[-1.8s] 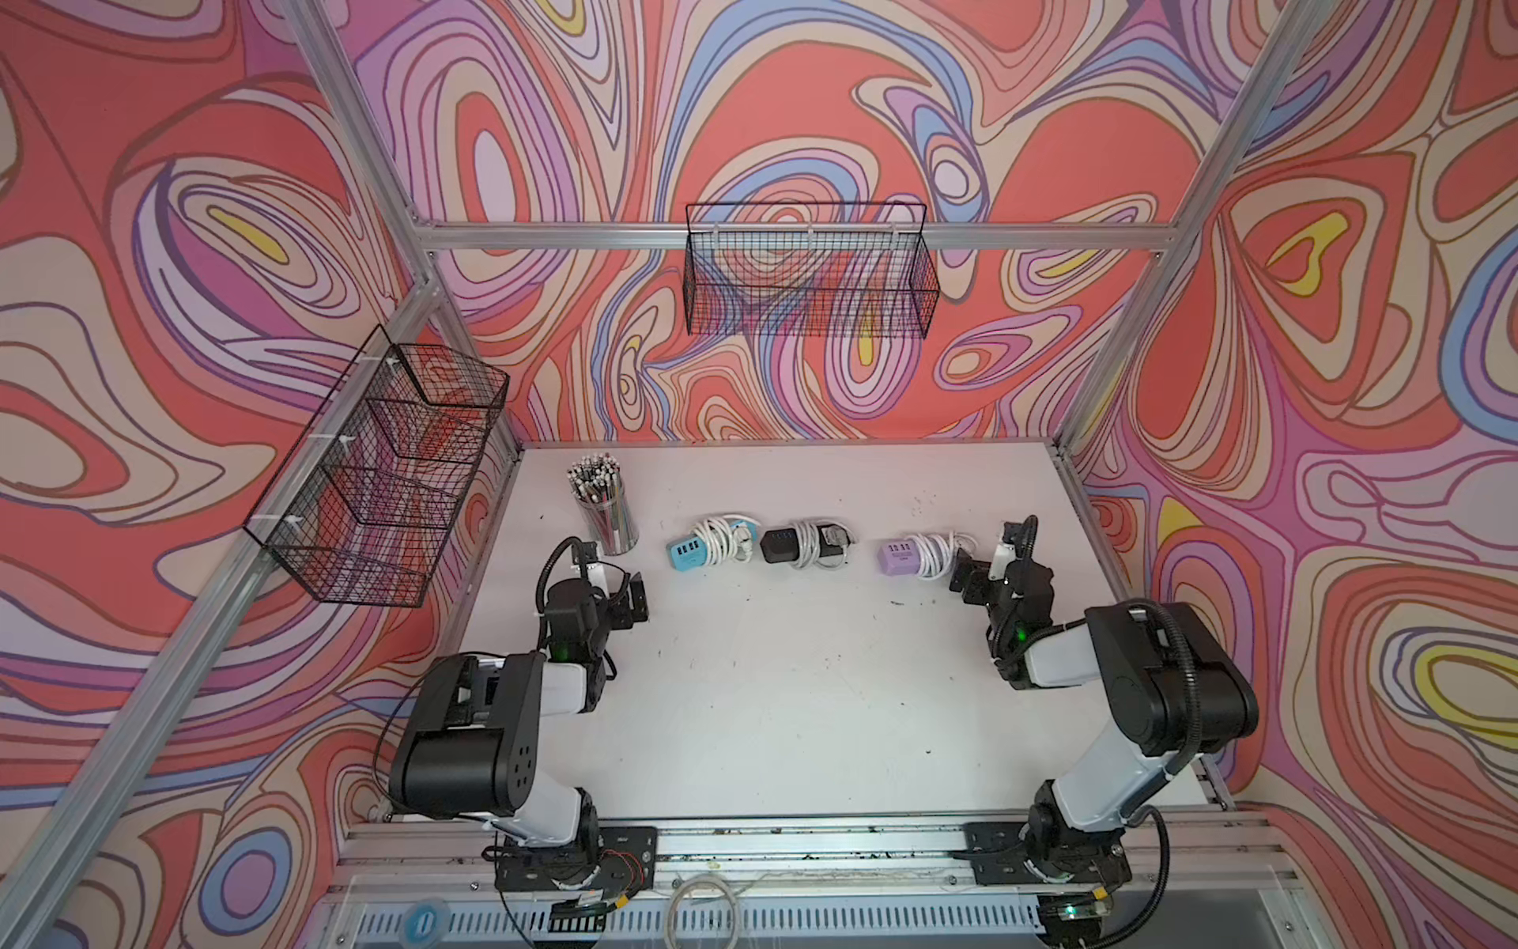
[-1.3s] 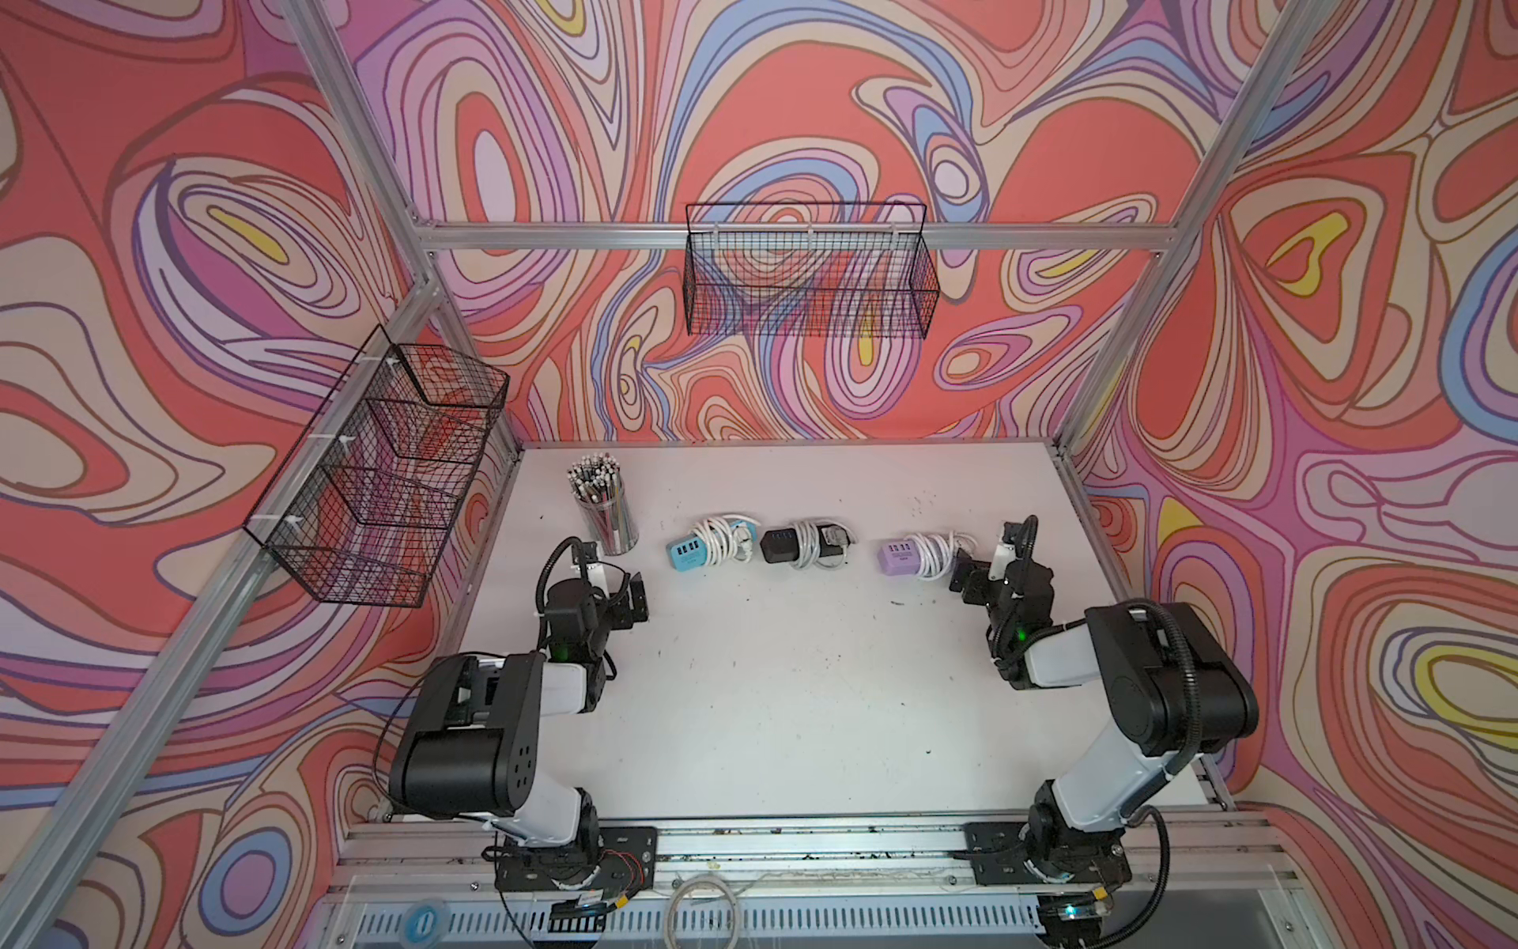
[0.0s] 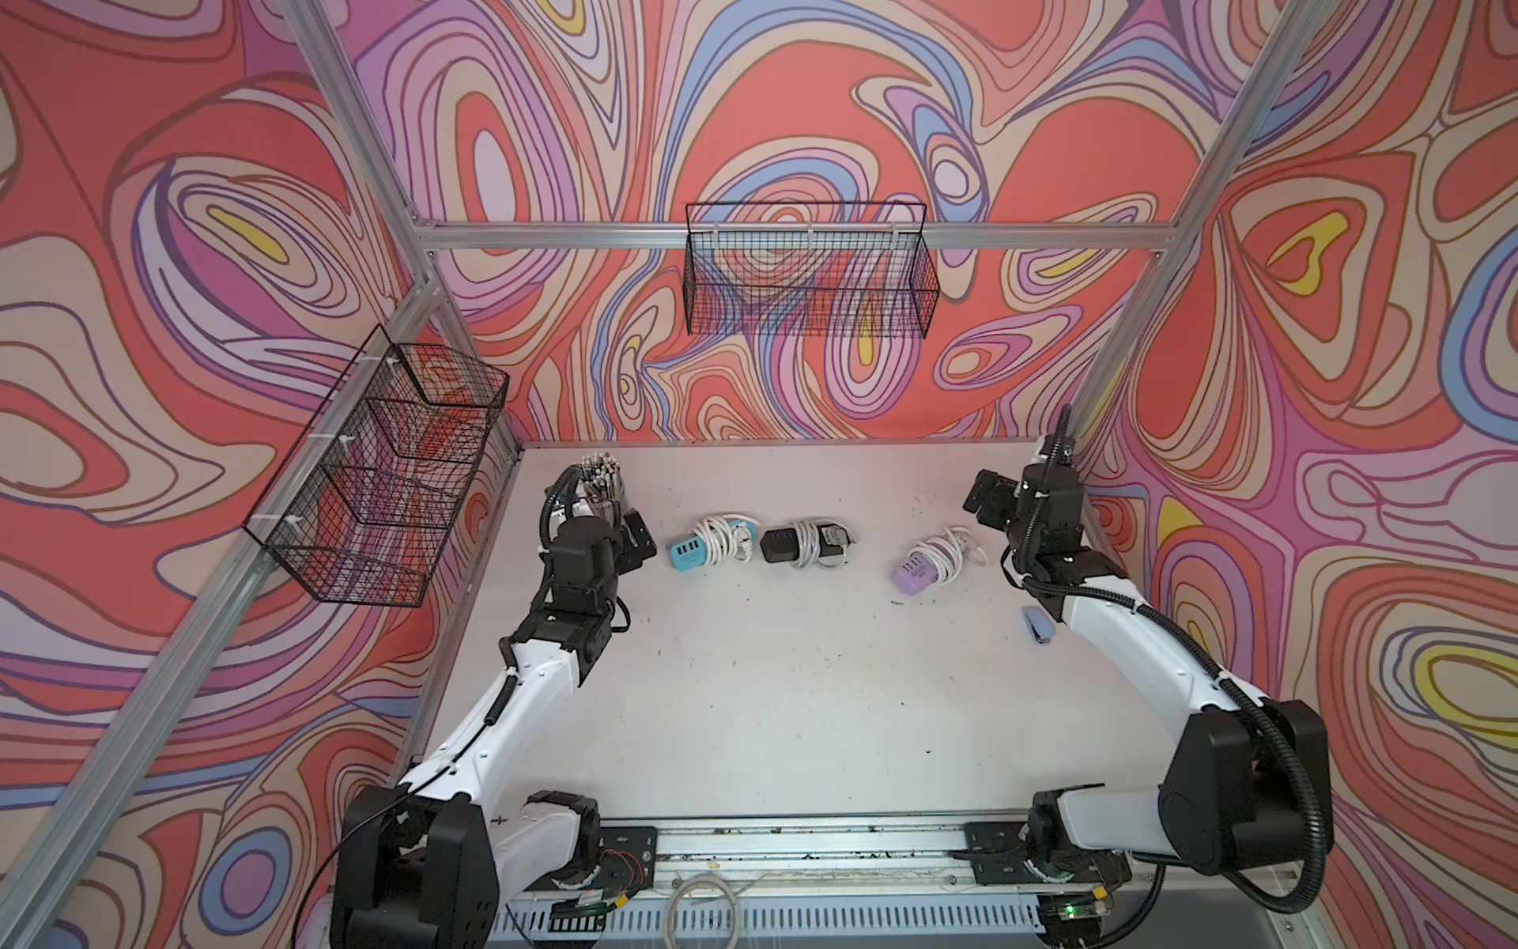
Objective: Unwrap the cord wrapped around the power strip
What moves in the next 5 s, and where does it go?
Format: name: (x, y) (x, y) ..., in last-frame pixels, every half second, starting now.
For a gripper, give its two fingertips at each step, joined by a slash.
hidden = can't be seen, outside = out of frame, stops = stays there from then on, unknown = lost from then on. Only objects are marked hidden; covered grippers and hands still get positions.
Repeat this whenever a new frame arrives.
blue power strip with white cord: (714, 543) (714, 543) (714, 543) (714, 543) (714, 543) (714, 543) (713, 535) (713, 525) (736, 478) (776, 423) (790, 433)
robot's left gripper: (574, 534)/(634, 511) (630, 570)/(687, 556) (651, 592)/(693, 573) (660, 570)/(696, 552) (667, 558)/(697, 543) (677, 550)/(701, 538) (684, 562)/(704, 553) (692, 549)/(702, 544) (697, 505)/(707, 501) (756, 405)/(767, 409) (747, 446)/(759, 450)
robot's right gripper: (980, 475)/(1037, 495) (895, 499)/(945, 501) (868, 513)/(912, 510) (856, 518)/(898, 512) (851, 521)/(892, 513) (850, 521)/(891, 515) (848, 522)/(888, 515) (847, 521)/(887, 514) (844, 498)/(886, 485) (830, 478)/(873, 457) (849, 475)/(888, 455)

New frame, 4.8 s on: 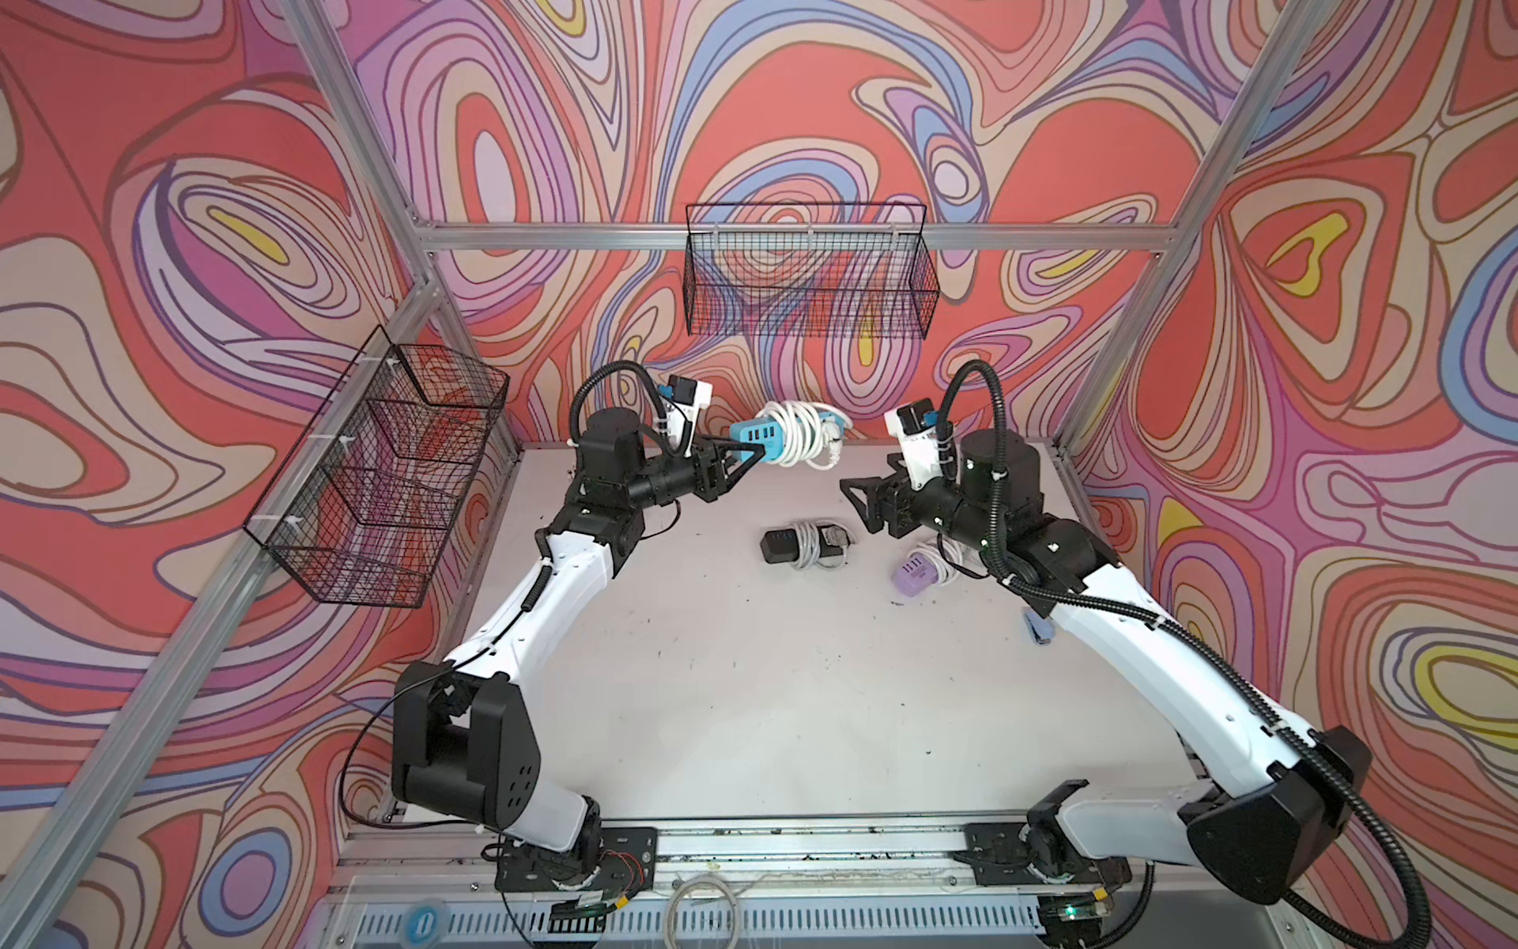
robot's right gripper: (841, 484)/(885, 461) (833, 477)/(867, 460) (822, 459)/(850, 444) (829, 453)/(846, 445) (836, 448)/(840, 445) (828, 447)/(834, 445) (828, 448)/(834, 445) (848, 451)/(854, 449) (838, 450)/(844, 448) (845, 452)/(851, 450) (852, 456)/(857, 453)

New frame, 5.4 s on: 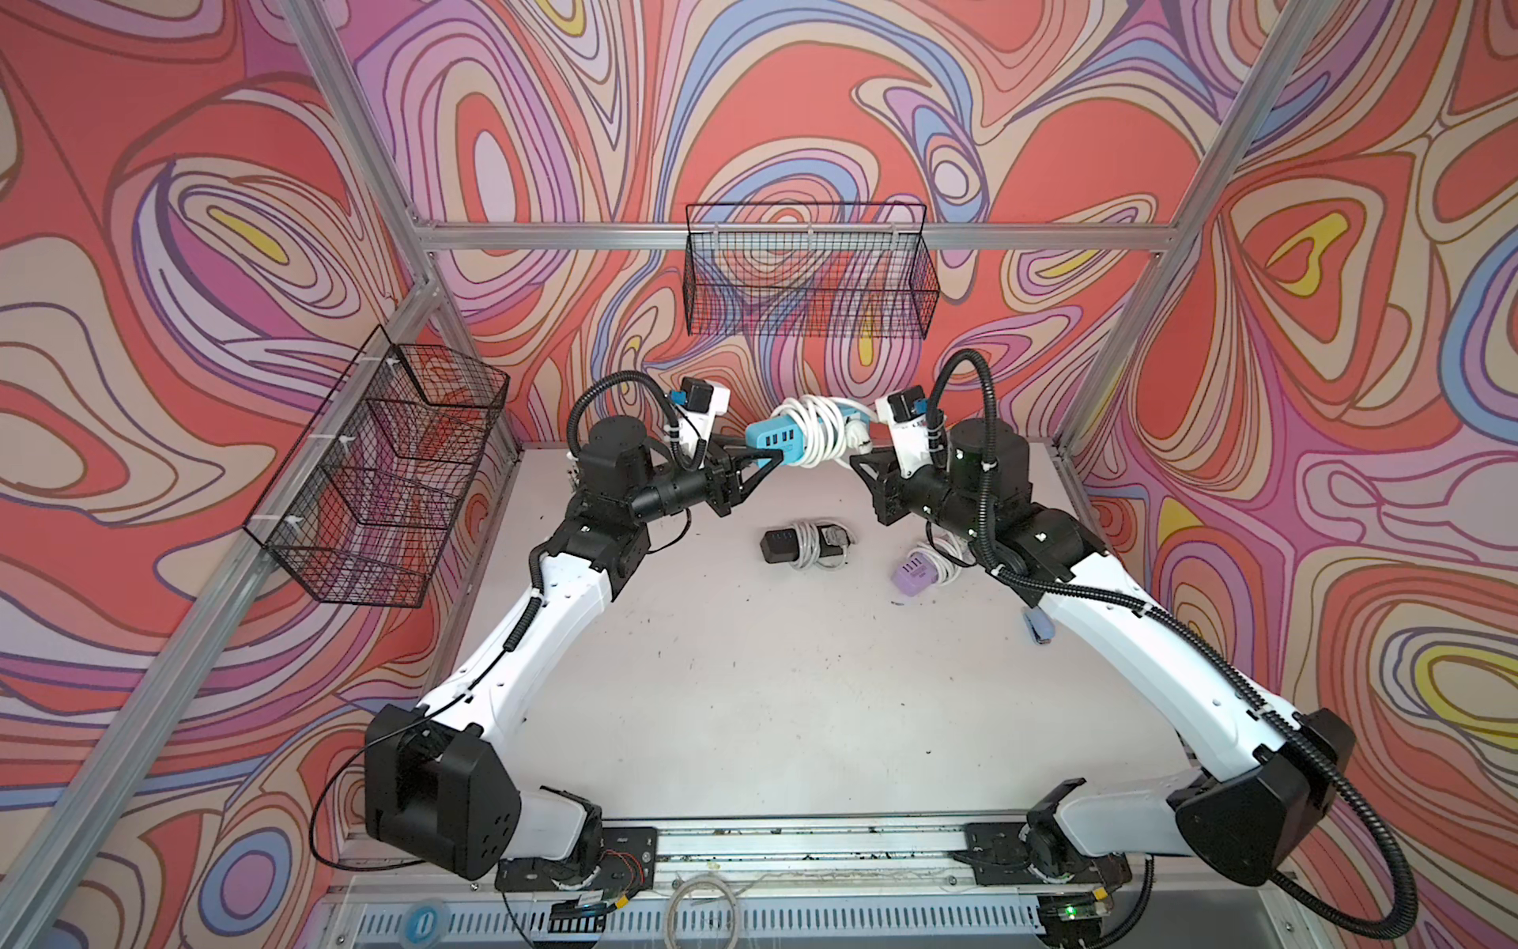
blue power strip with white cord: (809, 432) (809, 429) (805, 426) (802, 423) (800, 422) (795, 421) (790, 420) (791, 422) (798, 432) (792, 440) (761, 418)
robot's left gripper: (766, 444)/(778, 454) (767, 442)/(779, 452) (755, 437)/(768, 446) (760, 439)/(773, 448) (756, 437)/(770, 447) (760, 435)/(773, 445) (748, 436)/(762, 445) (750, 439)/(763, 447) (753, 446)/(765, 455) (746, 454)/(756, 460) (675, 419)/(688, 419)
robot's right gripper: (855, 458)/(861, 455) (860, 450)/(866, 448) (832, 445)/(838, 443) (849, 443)/(855, 441) (840, 442)/(845, 440) (853, 434)/(858, 431) (829, 442)/(835, 439) (847, 435)/(852, 433) (848, 452)/(853, 449) (847, 477)/(852, 475) (811, 476)/(847, 462)

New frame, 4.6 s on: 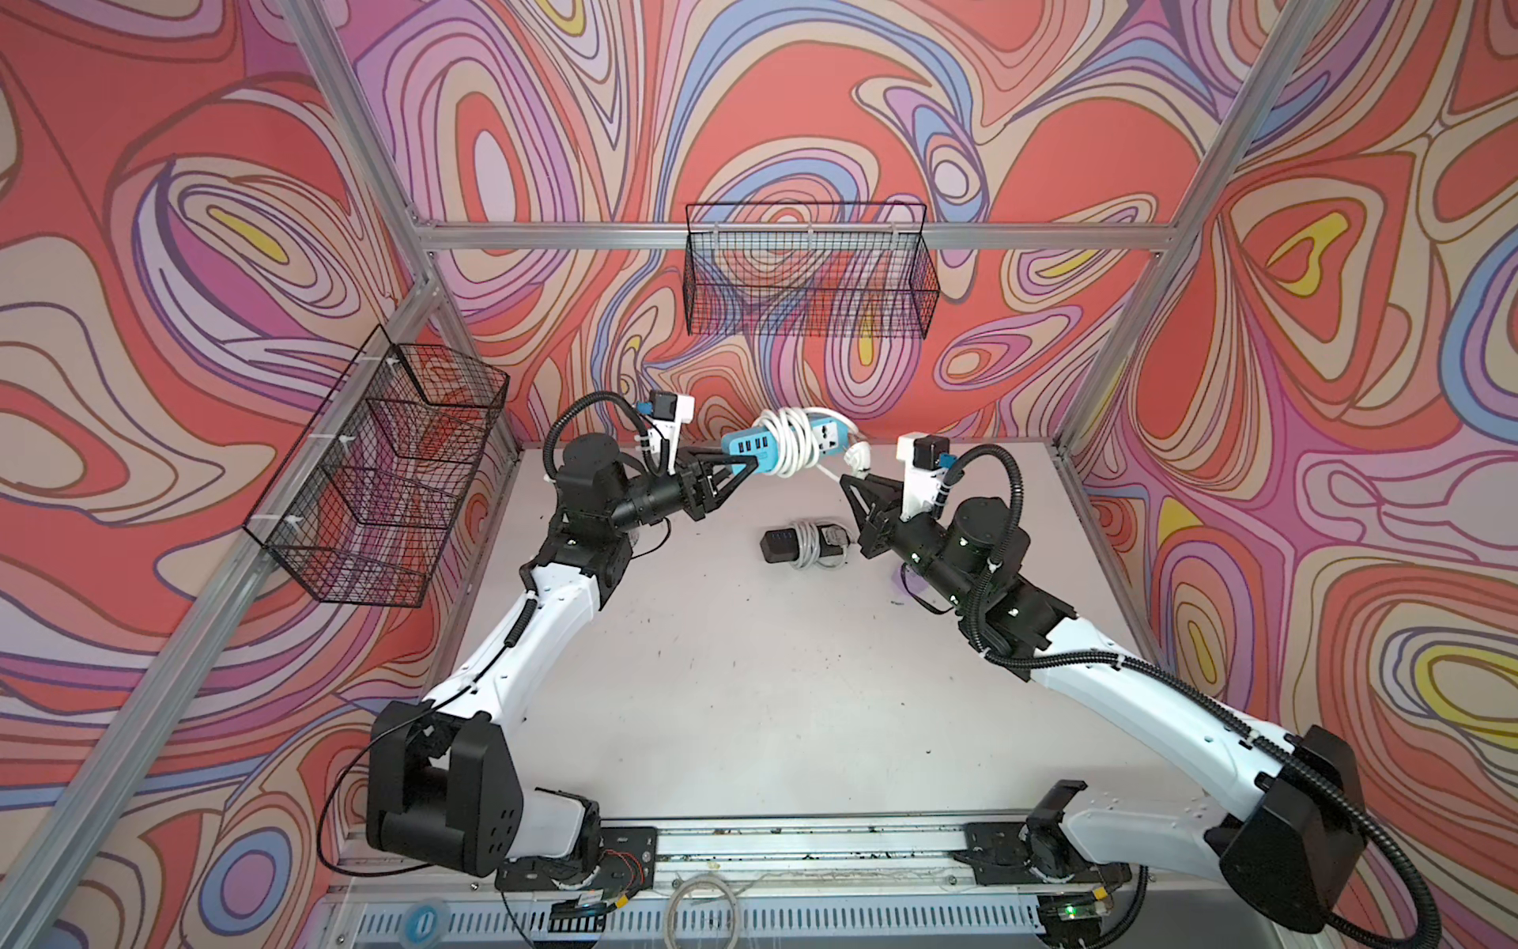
blue power strip with white cord: (790, 441) (754, 413) (719, 384) (739, 384) (762, 387) (783, 391) (799, 398) (803, 401) (806, 401) (799, 401) (776, 389)
robot's left gripper: (742, 454)/(751, 460) (670, 417)/(683, 417) (679, 408)/(691, 409) (702, 404)/(709, 408) (717, 400)/(721, 405) (740, 408)/(741, 413) (754, 413)/(754, 419) (755, 415)/(756, 421) (760, 419)/(761, 425) (754, 415)/(756, 422) (724, 401)/(727, 405)
robot's right gripper: (844, 478)/(849, 476) (809, 474)/(848, 458) (806, 455)/(861, 428) (823, 444)/(864, 413) (808, 452)/(829, 419) (805, 444)/(823, 407) (799, 432)/(810, 406) (803, 418)/(803, 416) (835, 360)/(836, 359) (861, 373)/(862, 371) (873, 433)/(874, 431)

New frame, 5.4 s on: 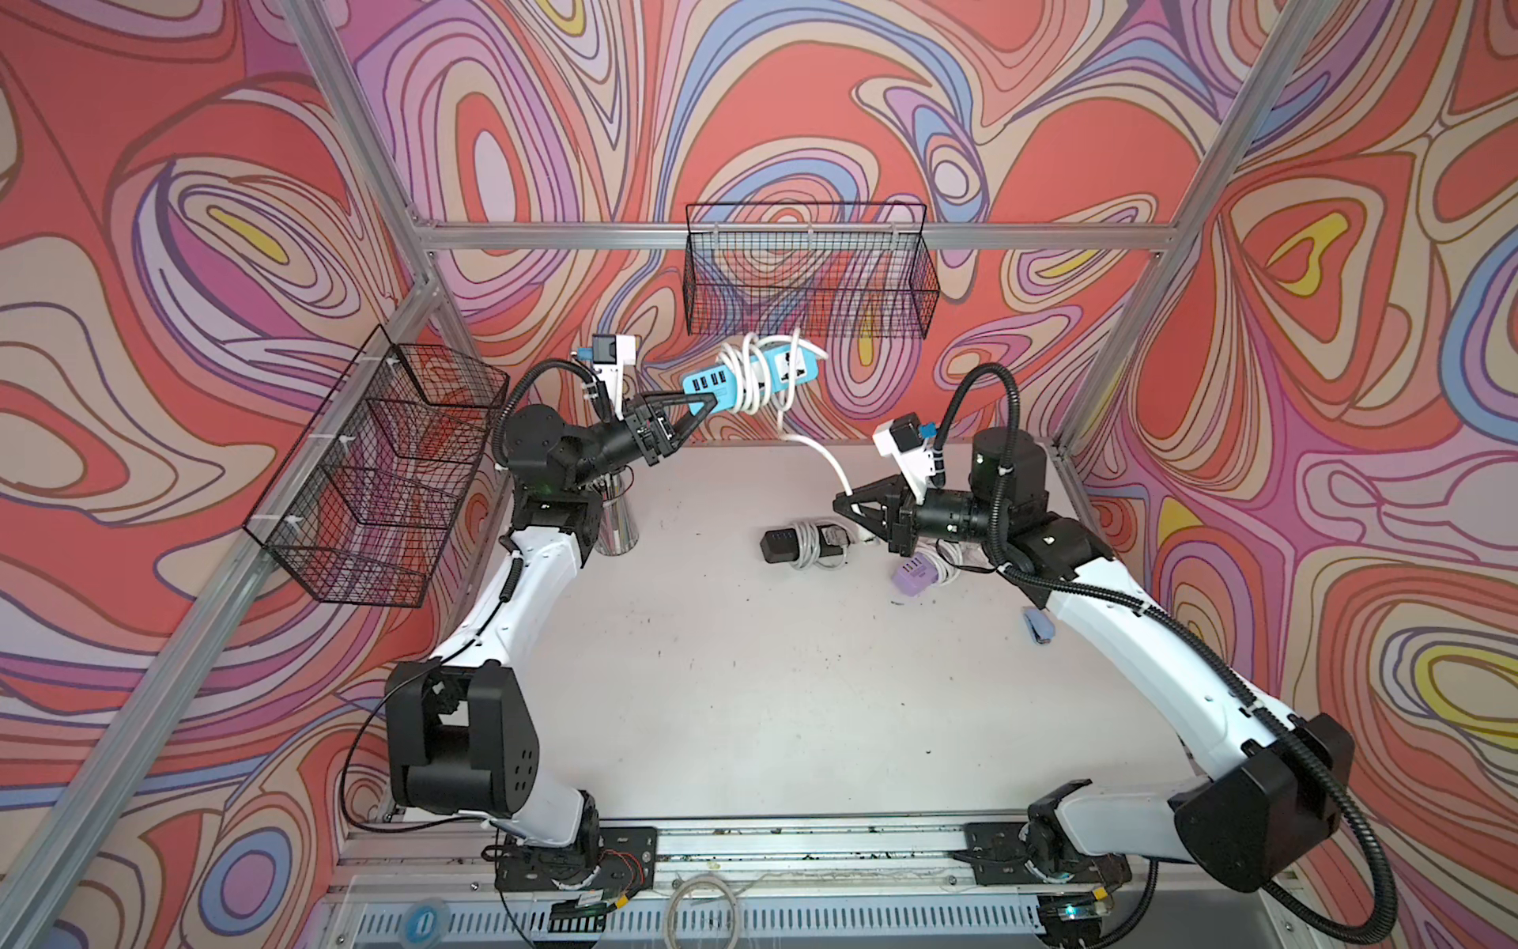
blue power strip with white cord: (754, 377) (749, 373) (747, 366) (752, 363) (752, 369) (721, 361) (650, 333) (649, 328) (693, 341) (737, 355) (776, 369)
robot's left gripper: (709, 395)/(713, 399) (704, 391)/(708, 395) (702, 386)/(705, 390) (712, 387)/(714, 391) (715, 391)/(718, 395) (682, 389)/(687, 391) (611, 360)/(616, 362) (605, 356)/(609, 357) (628, 359)/(631, 361) (699, 379)/(701, 381) (737, 392)/(739, 395)
robot's right gripper: (835, 504)/(836, 502) (807, 540)/(809, 539) (790, 505)/(792, 505) (819, 348)/(821, 348) (879, 330)/(880, 329) (919, 395)/(921, 394) (863, 524)/(865, 523) (826, 597)/(827, 597) (812, 578)/(837, 569) (806, 484)/(840, 455) (787, 450)/(816, 416)

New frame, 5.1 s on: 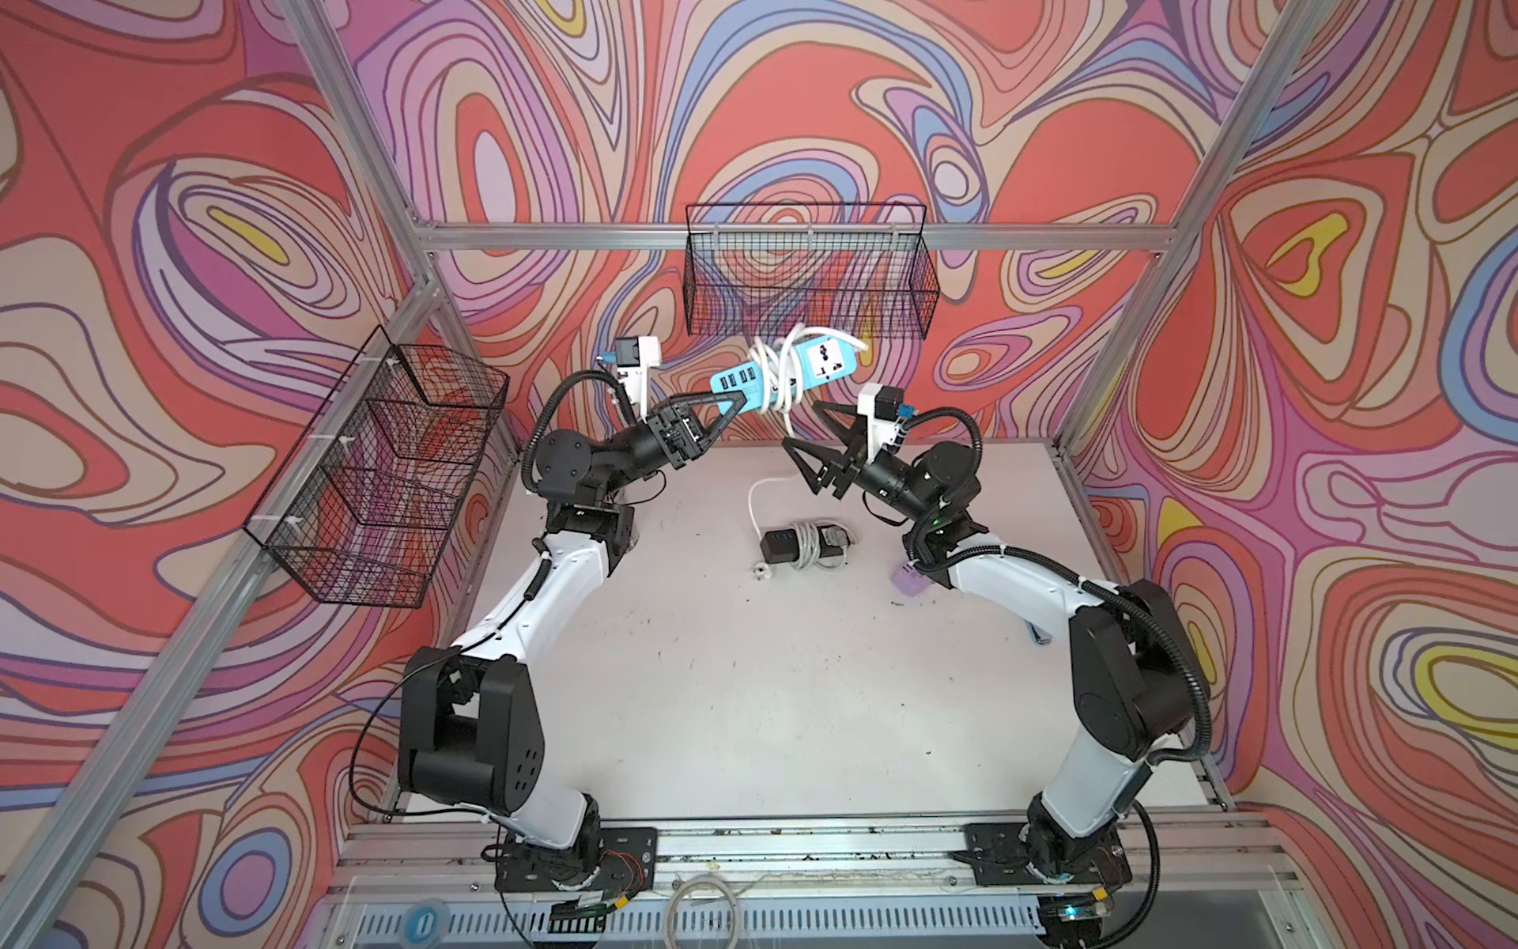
blue power strip with white cord: (783, 372) (790, 377) (788, 394) (782, 416) (774, 432) (757, 421) (744, 411) (750, 402) (759, 405) stops
robot's left gripper: (742, 394)/(743, 397) (747, 397)/(748, 400) (742, 407)/(746, 415) (727, 431)/(733, 444) (732, 444)/(739, 459) (713, 438)/(722, 453) (699, 421)/(709, 435) (697, 412)/(704, 427) (717, 422)/(723, 437) (724, 429)/(730, 443) (695, 416)/(703, 429)
robot's right gripper: (784, 440)/(812, 407) (772, 426)/(785, 408) (777, 419)/(778, 419) (811, 418)/(811, 418) (837, 370)/(838, 369) (856, 450)/(857, 449) (781, 550)/(782, 550) (762, 478)/(763, 478) (831, 318)/(831, 318) (914, 239)/(915, 239) (959, 340)/(959, 339)

